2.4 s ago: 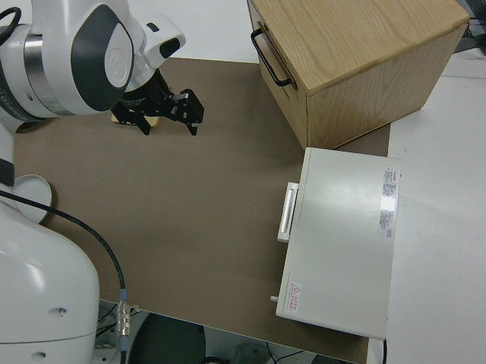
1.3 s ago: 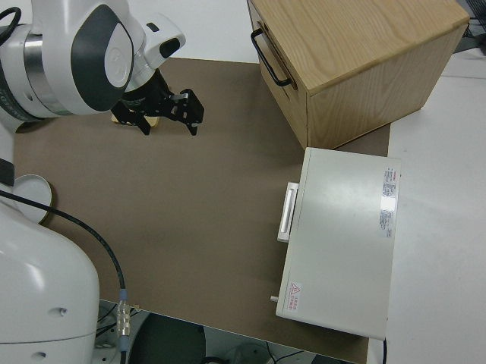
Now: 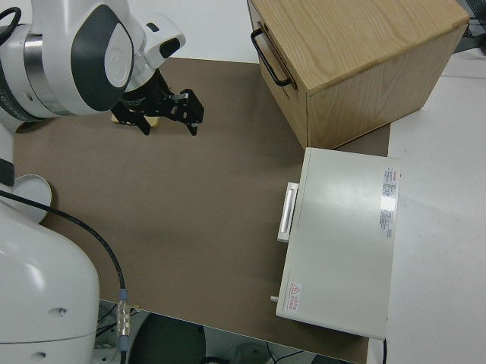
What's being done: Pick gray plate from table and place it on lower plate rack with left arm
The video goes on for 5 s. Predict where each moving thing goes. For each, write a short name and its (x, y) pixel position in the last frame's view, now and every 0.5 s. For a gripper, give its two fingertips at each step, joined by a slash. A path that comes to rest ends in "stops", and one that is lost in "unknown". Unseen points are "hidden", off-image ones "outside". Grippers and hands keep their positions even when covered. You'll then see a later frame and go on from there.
gray plate: (28, 200) (28, 200) (28, 200) (28, 200) (29, 199) (29, 198) (30, 198) (26, 196) (17, 191) (3, 180) hidden
left gripper: outside outside outside (20, 194)/(2, 190) (18, 194)/(4, 190) (15, 193)/(7, 191) (13, 193)/(8, 191) (9, 191)/(5, 189) (4, 187)/(0, 186) outside outside

